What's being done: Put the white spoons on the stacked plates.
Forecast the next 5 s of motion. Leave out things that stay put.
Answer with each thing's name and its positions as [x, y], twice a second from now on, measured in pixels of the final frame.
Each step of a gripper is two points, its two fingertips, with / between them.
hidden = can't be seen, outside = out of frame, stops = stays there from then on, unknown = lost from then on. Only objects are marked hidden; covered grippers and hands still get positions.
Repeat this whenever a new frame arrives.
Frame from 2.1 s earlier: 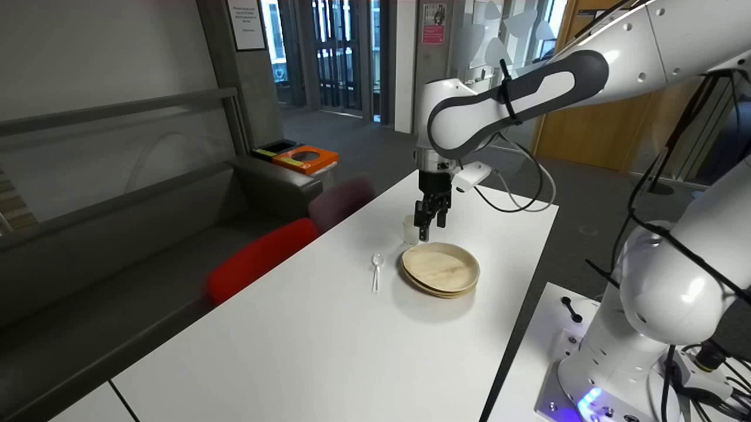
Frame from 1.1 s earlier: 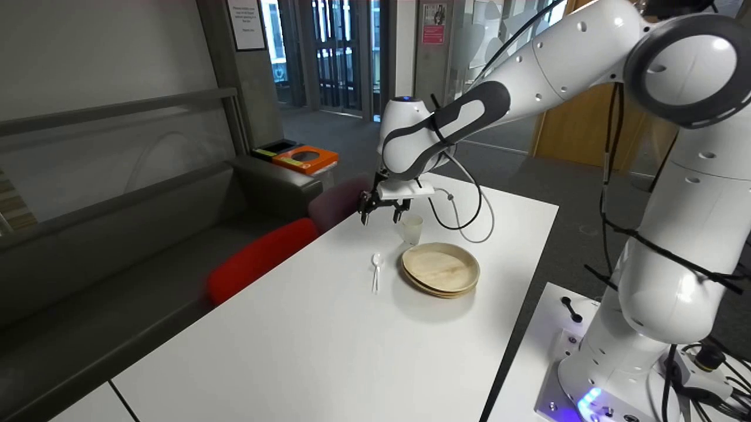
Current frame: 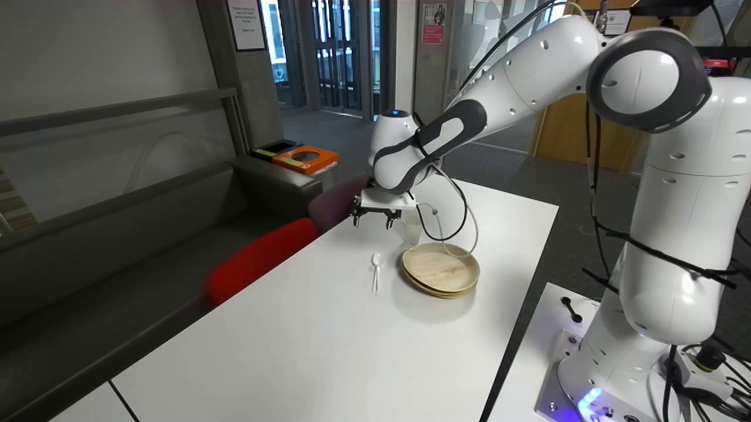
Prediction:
gripper: [386, 227]/[358, 226] [383, 253]/[355, 251] [386, 256]/[360, 254] [387, 260]/[362, 259] [387, 266]/[362, 265] [386, 270]/[362, 270] [381, 273]/[366, 272] stops

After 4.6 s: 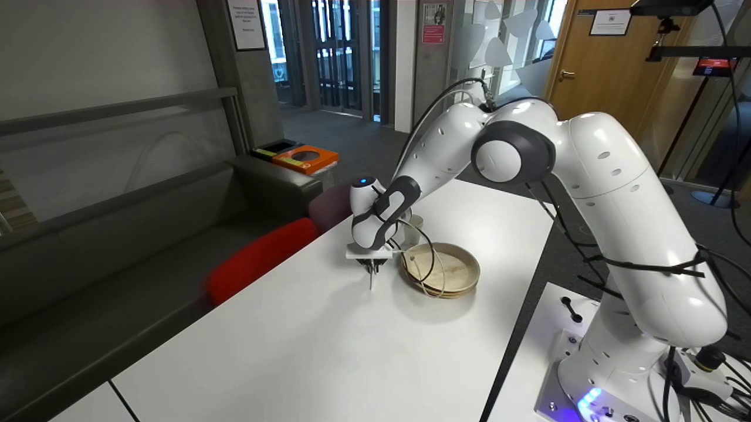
white plastic spoons: [372, 272] [372, 272] [366, 265] [377, 254] [404, 244] [425, 246] [432, 254] [427, 259] [423, 262] stops
gripper: [376, 271]/[372, 271] [376, 271]/[371, 271] [371, 264]/[368, 264] [375, 257]/[372, 257] [405, 242]/[402, 242] [431, 245]/[428, 245] [432, 255]/[429, 255] [427, 258]/[424, 259] [424, 258]/[422, 259] [422, 261]/[419, 261] [418, 263]/[415, 264]

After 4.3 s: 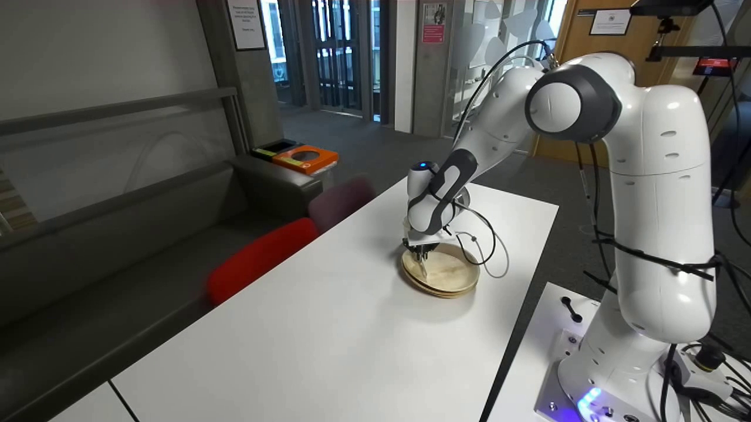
gripper: [423, 259]/[420, 259] [419, 262]/[416, 263] [417, 264]/[414, 264] [419, 265]/[416, 265] [420, 267]/[418, 267] [422, 267]/[417, 268] [423, 267]/[416, 268] [425, 266]/[414, 268] [425, 265]/[414, 268] [425, 262]/[413, 264] [423, 242]/[412, 245]

